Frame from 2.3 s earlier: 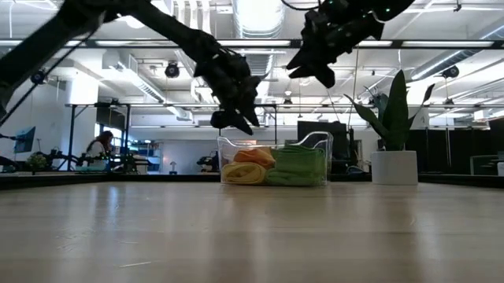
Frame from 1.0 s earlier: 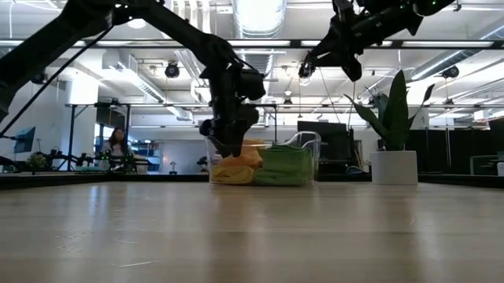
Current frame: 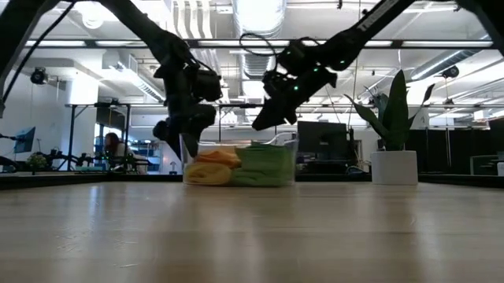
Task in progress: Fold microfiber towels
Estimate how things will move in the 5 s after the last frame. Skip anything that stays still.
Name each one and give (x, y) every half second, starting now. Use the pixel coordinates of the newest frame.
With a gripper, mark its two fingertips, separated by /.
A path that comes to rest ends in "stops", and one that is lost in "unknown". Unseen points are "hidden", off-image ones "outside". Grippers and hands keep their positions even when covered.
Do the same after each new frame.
orange microfiber towel: (217, 158) (231, 156) (233, 156) (231, 145) (228, 115) (248, 71) (313, 0) (447, 12) (444, 82) (335, 189) (277, 188)
clear plastic bin: (239, 161) (253, 160) stops
yellow microfiber towel: (208, 174) (222, 174) stops
stack of green towels: (262, 165) (279, 164) (281, 164) (281, 164) (281, 164) (281, 164) (281, 164) (281, 164) (281, 164) hidden hidden
robot's left gripper: (185, 159)/(194, 155) (195, 124)/(204, 118) (178, 89)/(187, 83) (173, 92)/(181, 86) (160, 82)/(166, 76) (152, 74)/(158, 68) (152, 68)/(157, 61) (155, 65)/(159, 56) (156, 62)/(159, 52) (141, 60)/(144, 48) (133, 62)/(135, 50)
robot's right gripper: (252, 125)/(255, 127) (234, 128)/(235, 130) (232, 147)/(234, 148) (230, 126)/(230, 126) (223, 81)/(223, 81) (245, 37)/(245, 37) outside outside outside (236, 52)/(236, 52) (197, 108)/(197, 108)

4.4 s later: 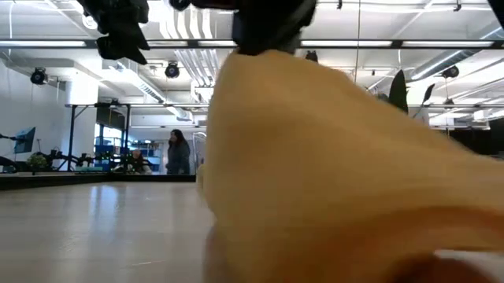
orange microfiber towel: (346, 189) (289, 188) (231, 188) (173, 187) (172, 188) (172, 189) (171, 188) (163, 181) (180, 152) (218, 108) (229, 130)
robot's left gripper: (145, 62)/(148, 50) (135, 58)/(138, 46) (126, 73)/(129, 61) (126, 72)/(129, 60) (120, 56)/(123, 40) (122, 57)/(127, 41) (128, 62)/(134, 46) (135, 62)/(141, 46) (135, 62)/(141, 46) (144, 63)/(149, 48) (153, 69)/(159, 55)
robot's right gripper: (256, 47)/(256, 47) (210, 97)/(210, 97) (169, 157)/(169, 157) (167, 144)/(167, 147) (193, 122)/(189, 135) (194, 150)/(186, 165) (200, 176)/(189, 193) (197, 195)/(197, 195) (194, 110)/(194, 110) (229, 85)/(229, 85) (239, 105)/(239, 105)

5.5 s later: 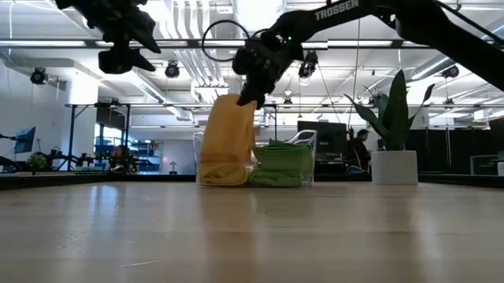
orange microfiber towel: (228, 131) (228, 153) (228, 152) (228, 154) (228, 155) (228, 155) (228, 157) stops
stack of green towels: (281, 164) (281, 164) (281, 164) (281, 164) (281, 164) (281, 164) (280, 164) (275, 165) (272, 165) stops
robot's left gripper: (153, 69)/(159, 54) (153, 69)/(159, 54) (153, 69)/(159, 54) (154, 69)/(159, 54) (155, 71)/(160, 56) (167, 90)/(172, 77) (169, 98)/(174, 84) (169, 97)/(174, 84) (189, 91)/(192, 79) (197, 50)/(198, 36) (218, 114)/(218, 113)
robot's right gripper: (238, 104)/(238, 104) (239, 147)/(239, 147) (234, 143)/(234, 143) (225, 118)/(227, 124) (235, 156)/(239, 159) (227, 126)/(227, 127) (232, 150)/(230, 148) (234, 144)/(234, 143) (241, 82)/(241, 85) (242, 31)/(242, 32) (279, 104)/(279, 104)

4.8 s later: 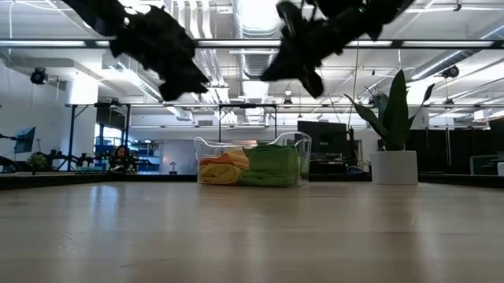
robot's left gripper: (205, 88)/(206, 80) (217, 145)/(217, 144) (221, 131)/(221, 130) (214, 26)/(214, 24) outside (125, 0)/(125, 0) (139, 61)/(139, 61) (138, 82)/(138, 82) (136, 100)/(136, 100) (138, 104)/(138, 104) (138, 104)/(138, 104)
robot's right gripper: (256, 73)/(256, 73) (287, 130)/(287, 130) (293, 135)/(293, 135) (259, 3)/(259, 3) outside outside (412, 5)/(412, 5) (390, 55)/(390, 55) (387, 82)/(387, 82) (387, 86)/(387, 86) (387, 86)/(387, 86)

